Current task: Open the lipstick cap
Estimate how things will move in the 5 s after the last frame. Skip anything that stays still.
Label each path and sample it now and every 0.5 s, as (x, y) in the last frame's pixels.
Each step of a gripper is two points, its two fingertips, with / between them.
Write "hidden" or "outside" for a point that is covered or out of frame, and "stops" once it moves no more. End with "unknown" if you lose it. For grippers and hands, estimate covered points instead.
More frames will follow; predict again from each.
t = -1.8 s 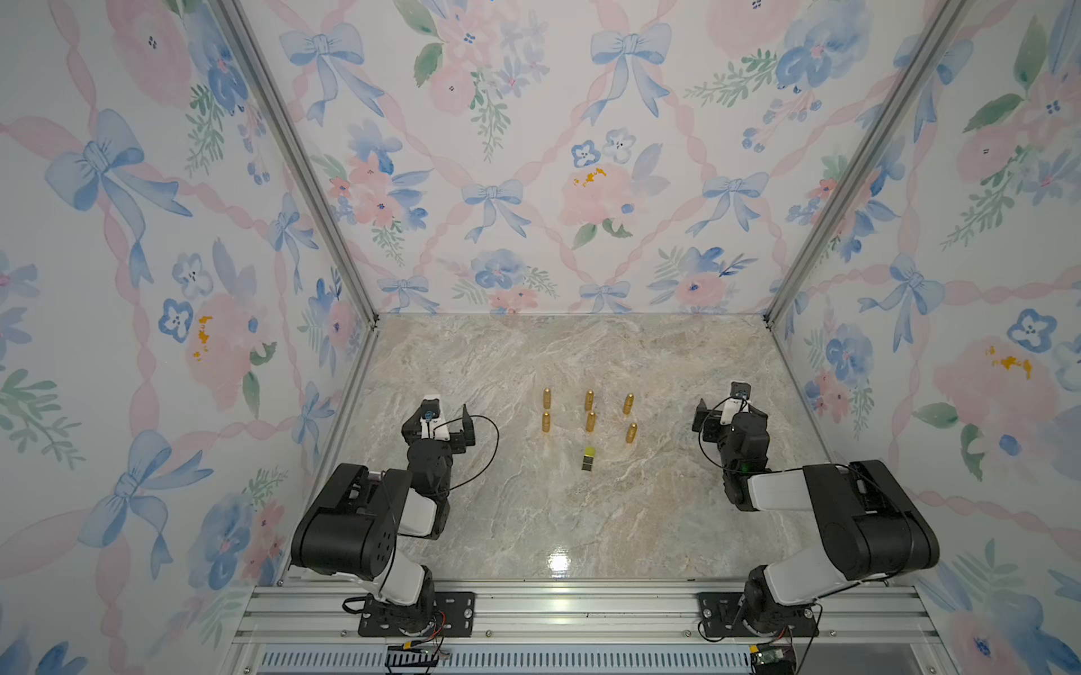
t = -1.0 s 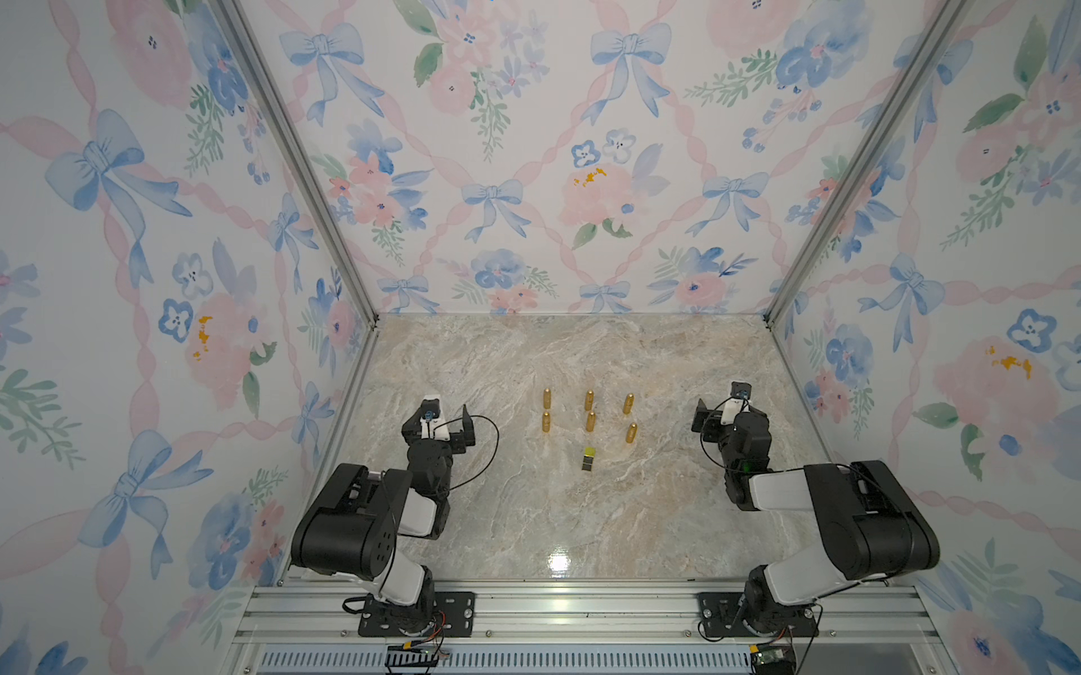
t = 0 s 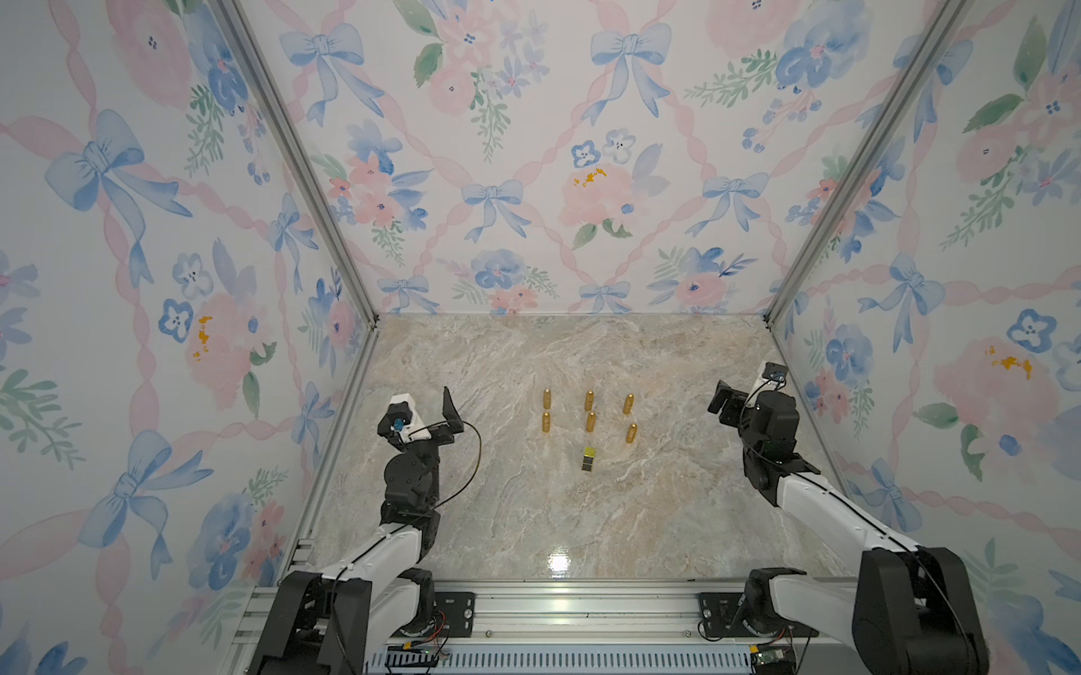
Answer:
robot's left gripper: (401, 397)/(447, 389) (410, 398)/(449, 386) (449, 397)/(487, 390) (474, 403)/(513, 402) (510, 405)/(549, 412) (546, 413)/(583, 429) (550, 413)/(587, 430) (550, 411)/(588, 428) (550, 411)/(588, 428) (548, 405)/(586, 424) (582, 417)/(606, 444)
robot's right gripper: (722, 383)/(765, 395) (737, 392)/(769, 418) (715, 388)/(752, 409) (634, 388)/(674, 395) (616, 396)/(649, 399) (617, 398)/(645, 399) (619, 398)/(637, 398) (622, 402)/(633, 401) (624, 402)/(631, 402) (629, 385)/(636, 385) (619, 397)/(626, 396)

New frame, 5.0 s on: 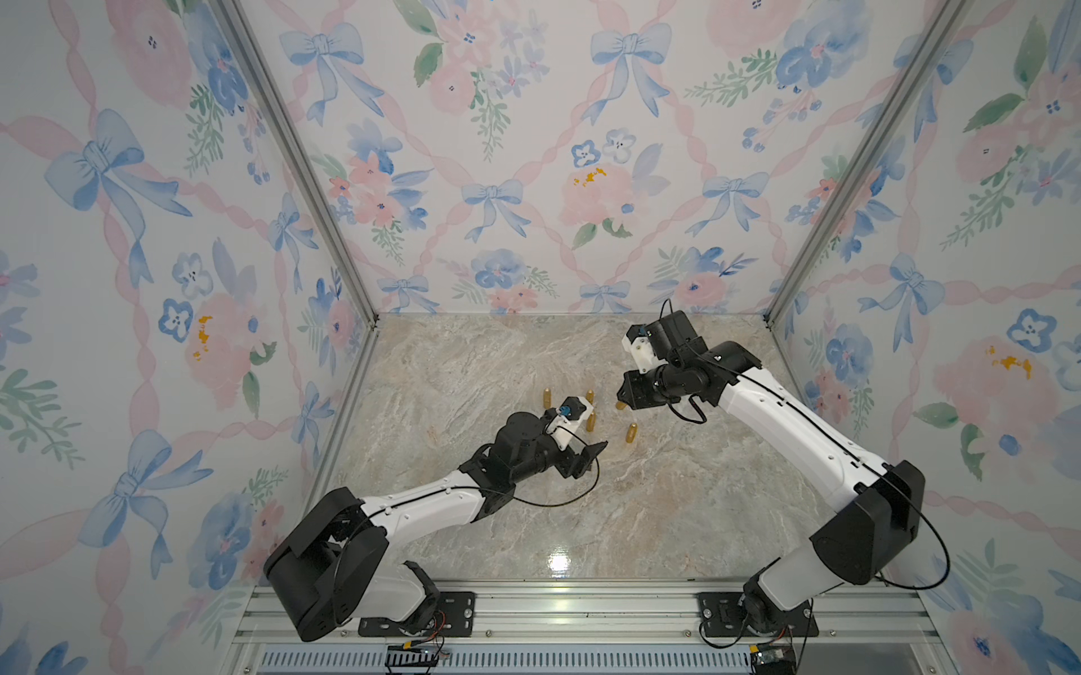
gold lipstick body: (623, 403) (613, 429) (613, 429) (610, 426) (608, 425) (608, 424) (609, 424) (609, 424) (609, 417) (610, 406) (608, 402)
gold lipstick cap: hidden (620, 422) (620, 422) (622, 416) (622, 413) (620, 412) (624, 408) (639, 396) (659, 381) hidden hidden
robot's left gripper: (582, 417)/(606, 444) (607, 431)/(618, 448) (614, 430)/(619, 438) (611, 428)/(616, 434) (609, 426)/(614, 433) (607, 424)/(612, 430) (607, 424)/(613, 430) (599, 430)/(605, 437) (606, 420)/(611, 426) (606, 407)/(613, 412) (605, 405)/(612, 410)
robot's right gripper: (619, 397)/(626, 396) (610, 425)/(616, 424) (609, 425)/(615, 426) (610, 413)/(624, 414) (611, 412)/(621, 412) (609, 411)/(614, 411) (613, 409)/(618, 409) (637, 384)/(642, 386) (658, 385)/(664, 386) (647, 400)/(652, 401) (641, 395)/(646, 395)

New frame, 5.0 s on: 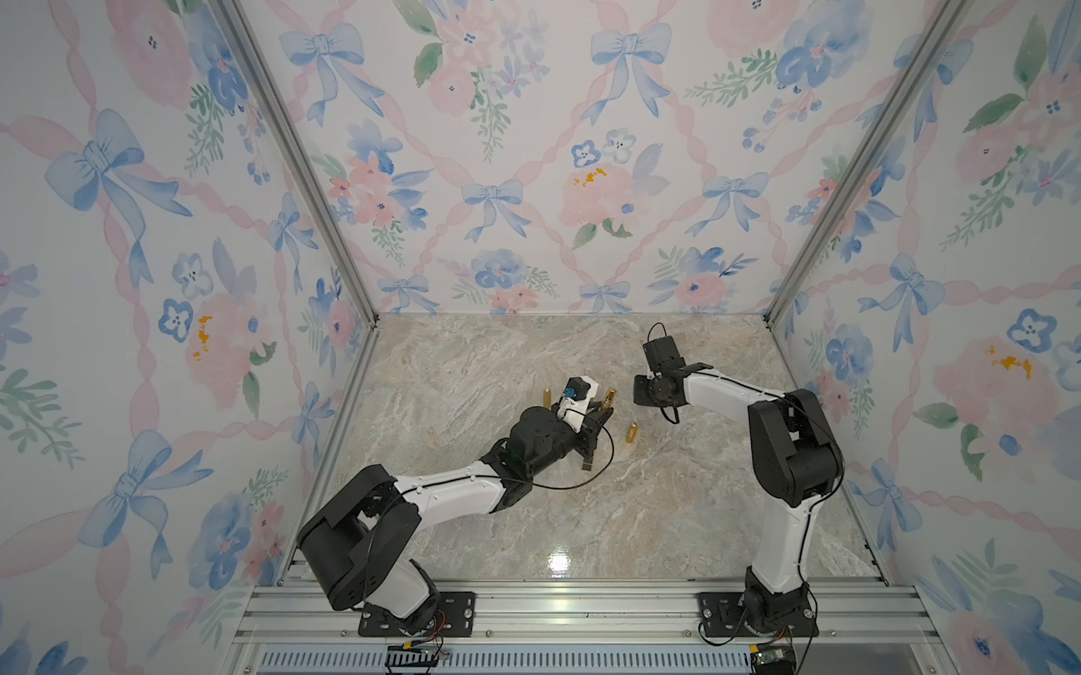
robot's left gripper: (605, 405)/(612, 410) (602, 410)/(608, 415) (598, 412)/(604, 417) (597, 415)/(603, 421) (600, 417)/(606, 424) (602, 420)/(608, 426) (600, 419)/(606, 425) (598, 415)/(607, 424) (577, 400)/(612, 425) (582, 406)/(620, 414) (591, 400)/(630, 402)
robot's right gripper: (641, 395)/(646, 395) (635, 395)/(641, 396) (628, 394)/(646, 395) (634, 383)/(657, 387) (607, 412)/(625, 414) (595, 414)/(607, 415) (594, 417)/(601, 417) (596, 414)/(601, 414) (619, 386)/(624, 386) (630, 389)/(636, 389) (621, 391)/(627, 391)

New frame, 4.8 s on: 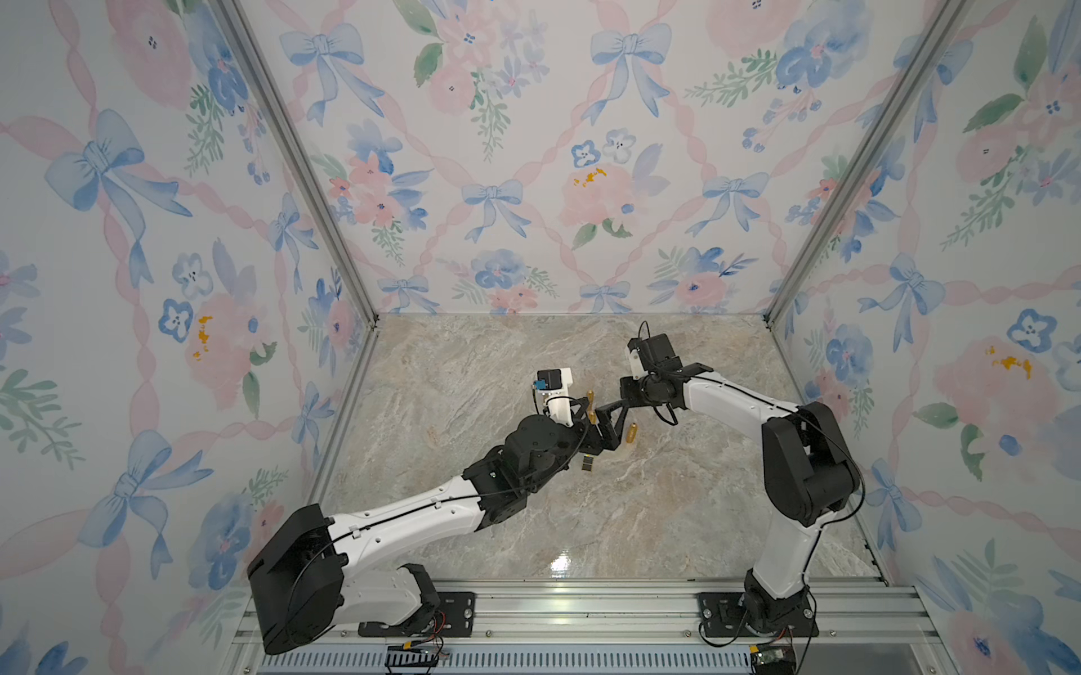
robot's left gripper: (589, 400)/(627, 403) (594, 396)/(633, 398) (593, 394)/(633, 396) (593, 395)/(633, 397) (592, 394)/(632, 396) (588, 390)/(629, 393) (580, 397)/(622, 406) (580, 413)/(621, 435) (573, 425)/(610, 449) stops
robot's right gripper: (623, 393)/(629, 393) (620, 390)/(627, 389) (620, 391)/(626, 391) (619, 394)/(625, 393) (619, 394)/(626, 393) (616, 395)/(628, 392) (623, 382)/(645, 380) (630, 410)/(658, 413) (623, 432)/(641, 433) stops

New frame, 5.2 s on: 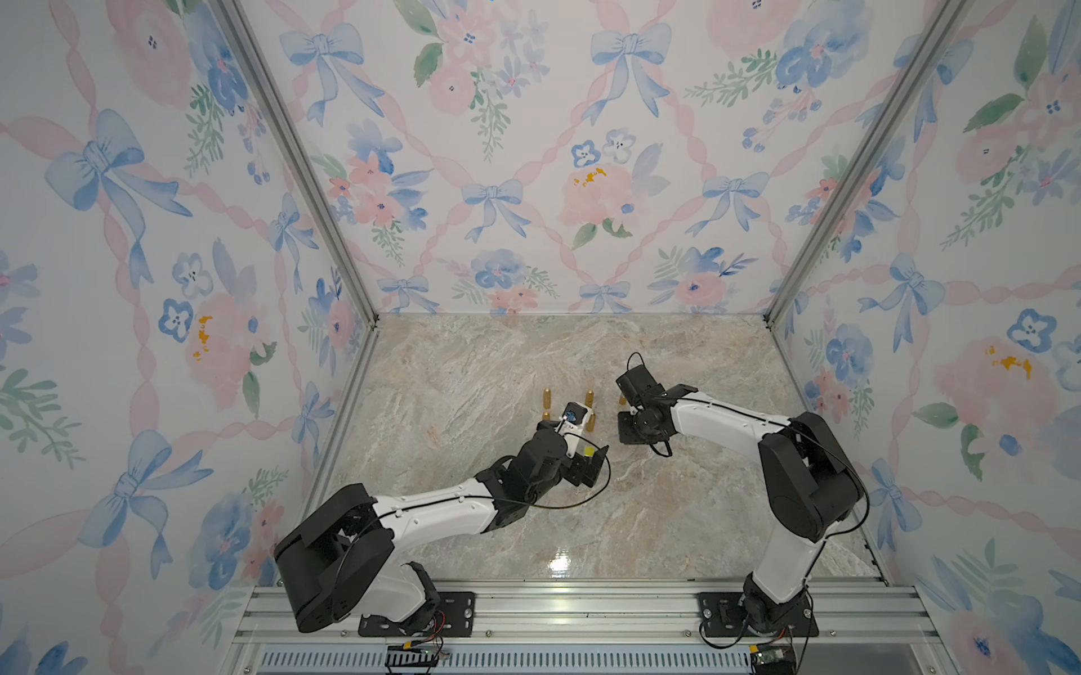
gold lipstick cap: hidden hidden hidden (623, 440) (623, 439) (625, 434) (627, 427) (627, 425) (636, 414) (647, 414) hidden
robot's left gripper: (568, 424)/(607, 448) (571, 423)/(604, 451) (595, 436)/(612, 461) (613, 440)/(623, 457) (618, 443)/(622, 452) (616, 440)/(621, 447) (614, 443)/(619, 450) (613, 442)/(617, 449) (611, 440)/(616, 447) (597, 448)/(602, 454) (599, 436)/(605, 442)
robot's right gripper: (628, 435)/(635, 435) (632, 428)/(640, 428) (623, 440)/(630, 440) (616, 443)/(622, 443) (615, 442)/(621, 442) (612, 438)/(624, 438) (617, 429)/(627, 429) (619, 427)/(625, 428) (621, 424)/(627, 424) (642, 407)/(649, 408) (648, 415)/(655, 416)

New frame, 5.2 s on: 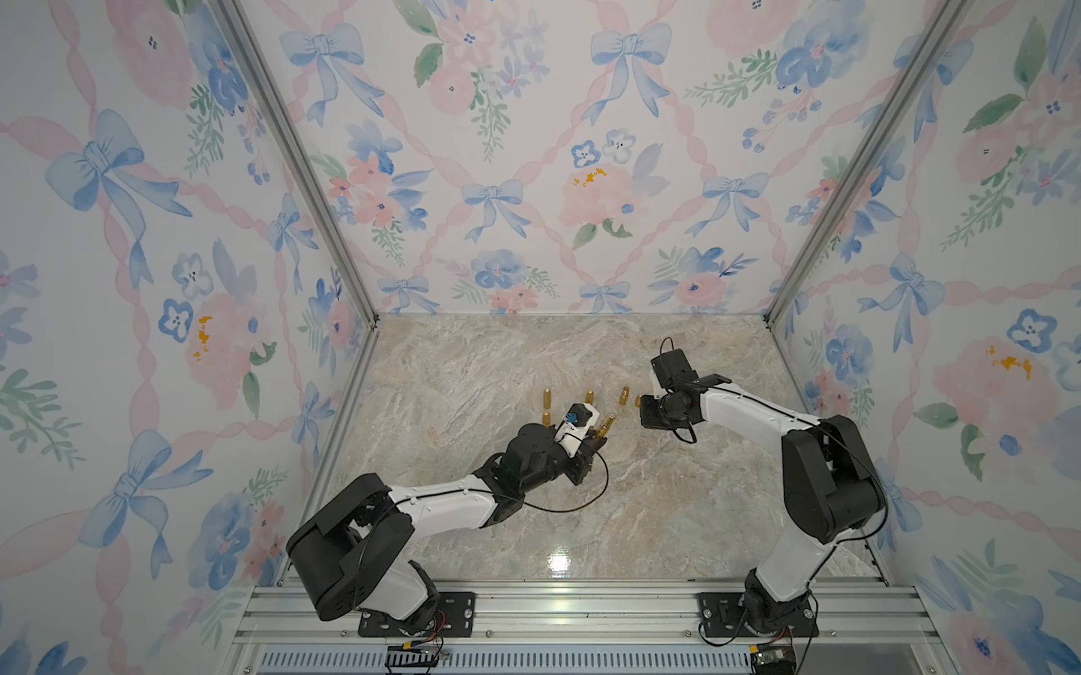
robot's left gripper: (599, 434)/(605, 440) (597, 427)/(603, 433) (597, 427)/(603, 433) (597, 427)/(603, 433) (600, 432)/(606, 437) (606, 431)/(611, 436) (607, 433)/(612, 438) (607, 432)/(612, 438) (599, 421)/(616, 439) (578, 418)/(611, 446) (568, 420)/(604, 443)
robot's right gripper: (644, 419)/(651, 420) (638, 416)/(645, 416) (634, 417)/(643, 416) (631, 412)/(652, 411) (635, 405)/(659, 407) (609, 422)/(626, 425) (603, 423)/(613, 425) (604, 423)/(610, 424) (614, 414)/(620, 415) (622, 407)/(629, 407) (620, 410)/(627, 410)

